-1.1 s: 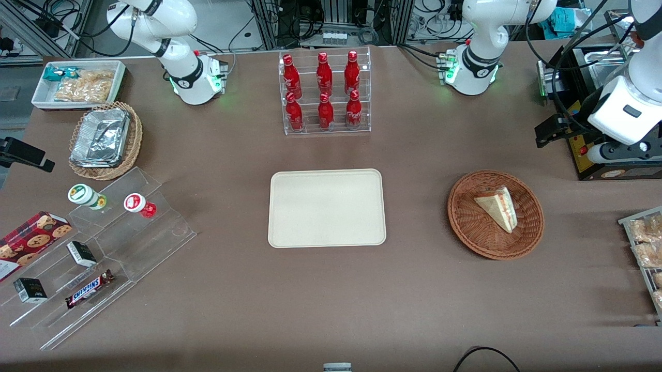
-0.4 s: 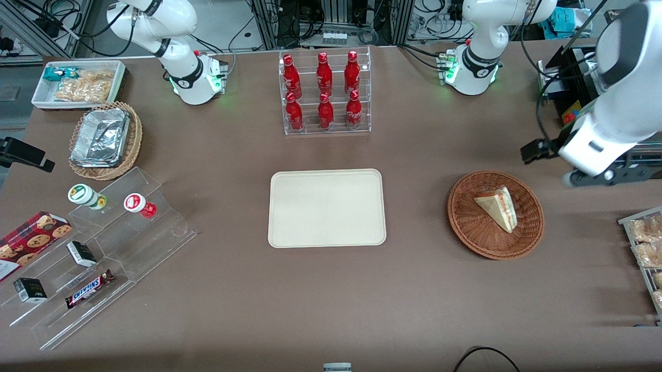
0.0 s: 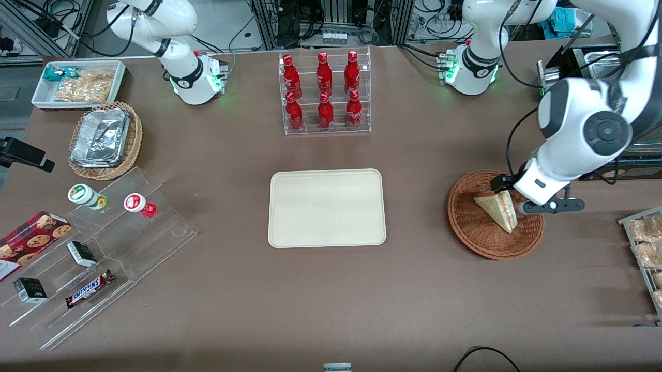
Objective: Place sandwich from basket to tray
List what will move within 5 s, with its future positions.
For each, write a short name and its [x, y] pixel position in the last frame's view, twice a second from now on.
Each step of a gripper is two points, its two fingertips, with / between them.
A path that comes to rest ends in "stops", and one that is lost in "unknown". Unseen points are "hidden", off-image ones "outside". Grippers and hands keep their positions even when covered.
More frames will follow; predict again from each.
triangular sandwich: [498, 208] [498, 208] [498, 208] [498, 208] [496, 208] [473, 207] [418, 206] [361, 210] [331, 214] [325, 213] [325, 209]
gripper: [497, 190]/[531, 188] [496, 197]/[523, 189] [497, 209]/[514, 189] [492, 210]/[505, 192] [495, 206]/[498, 202] [476, 193]/[480, 191] [417, 191]/[422, 190] [360, 197]/[365, 196] [325, 205]/[330, 204] [324, 203]/[329, 202] [324, 199]/[329, 198]

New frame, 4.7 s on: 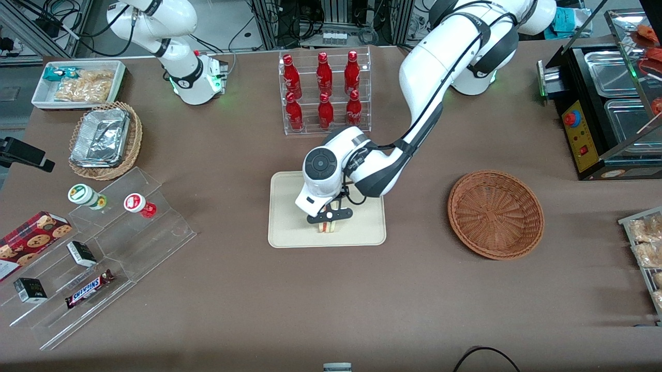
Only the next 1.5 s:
gripper: [326, 201]/[330, 200] [319, 198]/[330, 196] [322, 193]/[351, 186] [400, 205]/[430, 190]

